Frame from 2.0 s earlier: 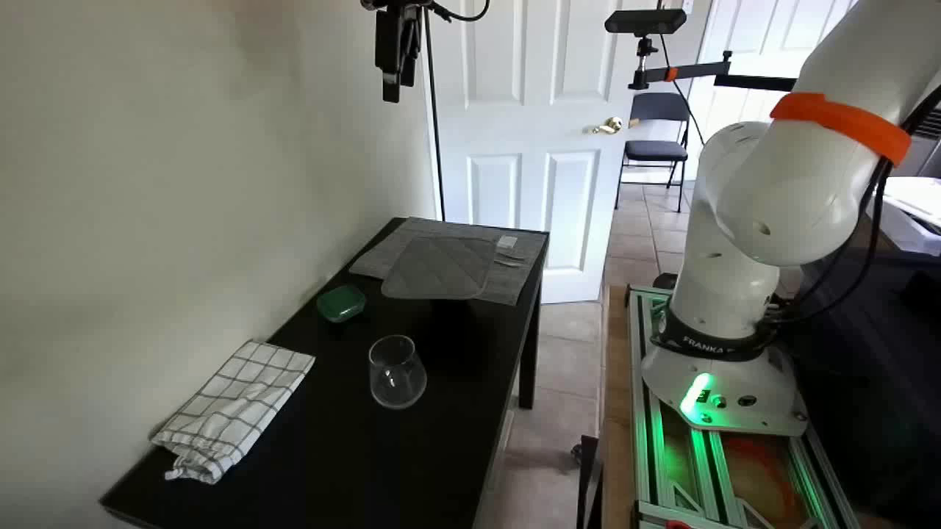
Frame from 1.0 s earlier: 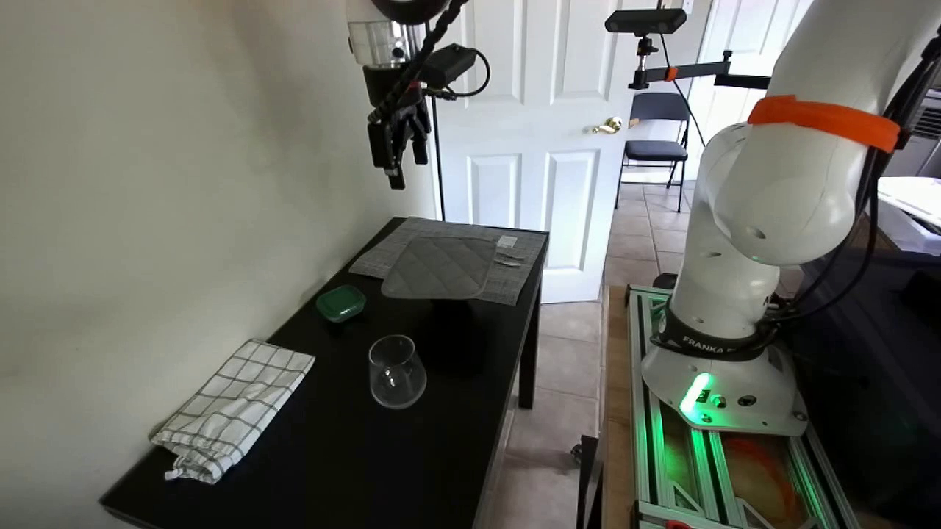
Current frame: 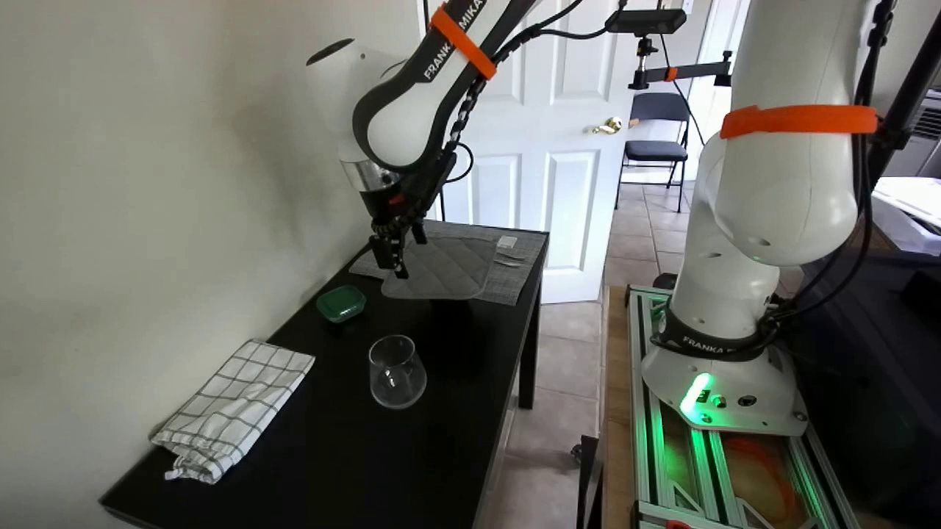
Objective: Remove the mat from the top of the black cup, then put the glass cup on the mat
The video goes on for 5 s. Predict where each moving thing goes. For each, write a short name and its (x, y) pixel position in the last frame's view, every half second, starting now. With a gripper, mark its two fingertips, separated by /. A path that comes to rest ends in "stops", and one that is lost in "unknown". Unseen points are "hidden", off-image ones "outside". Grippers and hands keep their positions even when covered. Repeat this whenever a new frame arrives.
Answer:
gray quilted mat: (440, 267) (439, 268) (438, 270) (438, 264) (435, 262) (435, 262) (435, 262) (435, 260) (434, 253) (431, 246) (426, 237)
gripper: (421, 243)/(405, 275) (433, 263)/(421, 298) (438, 276)/(431, 301) (434, 287)/(432, 294) (432, 273)/(424, 299) (430, 266)/(421, 300) (430, 260)/(422, 296) (432, 258)/(430, 289) (434, 269)/(434, 279) (436, 259)/(436, 262) (419, 227)/(419, 231)

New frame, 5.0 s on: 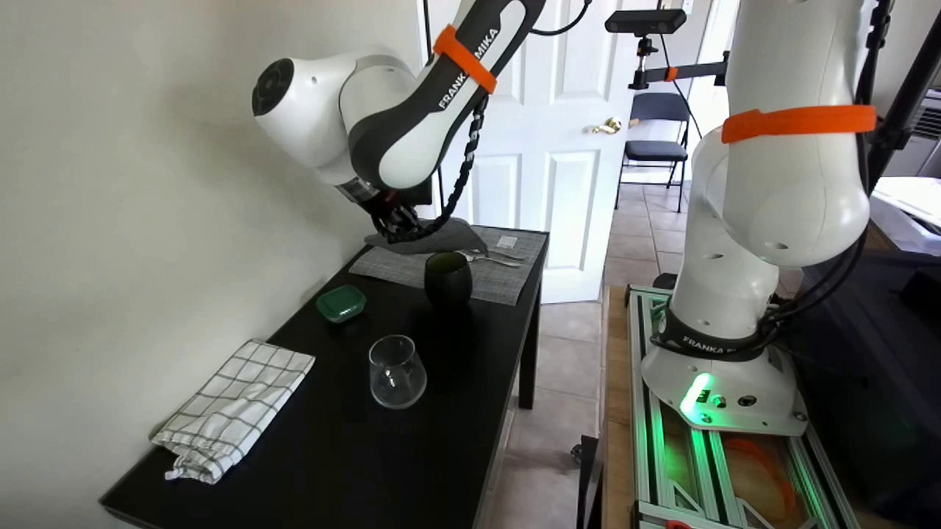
gray quilted mat: (426, 237) (380, 233) (320, 255) (320, 303) (372, 306) (389, 301) (393, 315) (396, 329) stops
gripper: (419, 227)/(419, 231) (387, 217)/(386, 220) (308, 225)/(308, 228) (320, 283)/(321, 286) (368, 290)/(369, 293) (385, 296)/(385, 299) (385, 291)/(385, 309) (369, 275)/(365, 315) (341, 299)/(329, 340) (353, 311)/(351, 349) (381, 314)/(390, 347)

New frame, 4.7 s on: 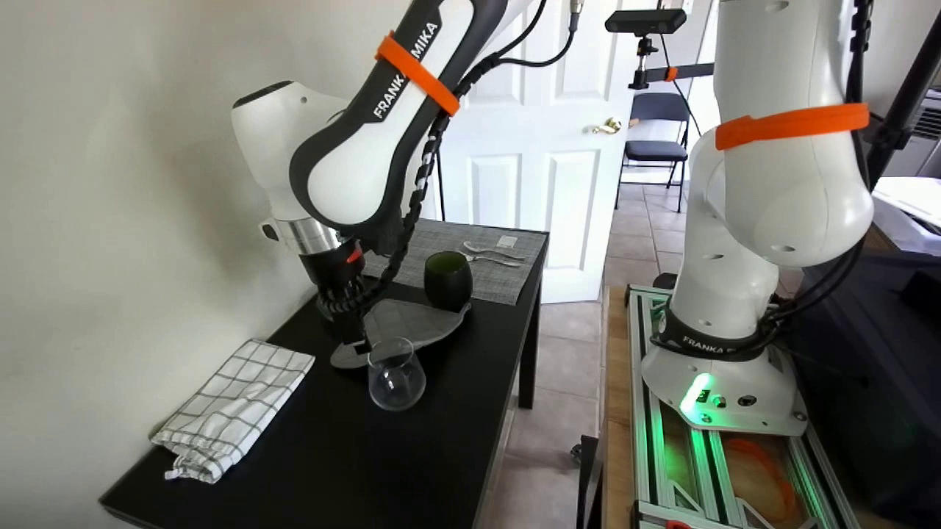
clear glass cup: (396, 375) (396, 375) (396, 375) (398, 373) (398, 375) (364, 364) (380, 323) (402, 304) (406, 304) (397, 310) (392, 323)
gripper: (363, 312)/(365, 349) (386, 315)/(396, 347) (390, 325)/(398, 348) (395, 339)/(396, 343) (396, 342)/(396, 344) (366, 331)/(366, 333) (383, 289)/(383, 291) (406, 272)/(405, 274) (408, 276)/(407, 278) (404, 284)/(403, 285) (398, 294)/(397, 296)

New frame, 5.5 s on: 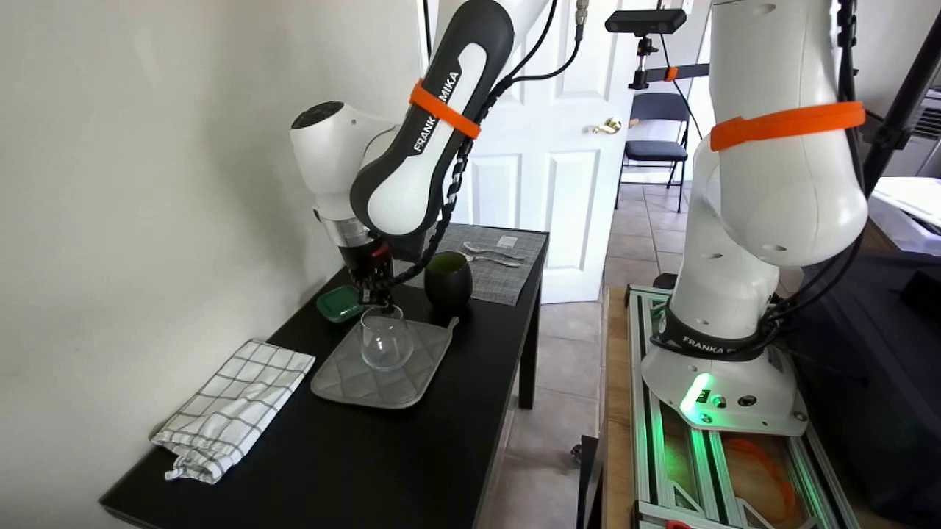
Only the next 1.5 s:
gripper: (389, 308)/(388, 310) (382, 299)/(377, 320) (361, 253)/(347, 288) (362, 227)/(338, 259)

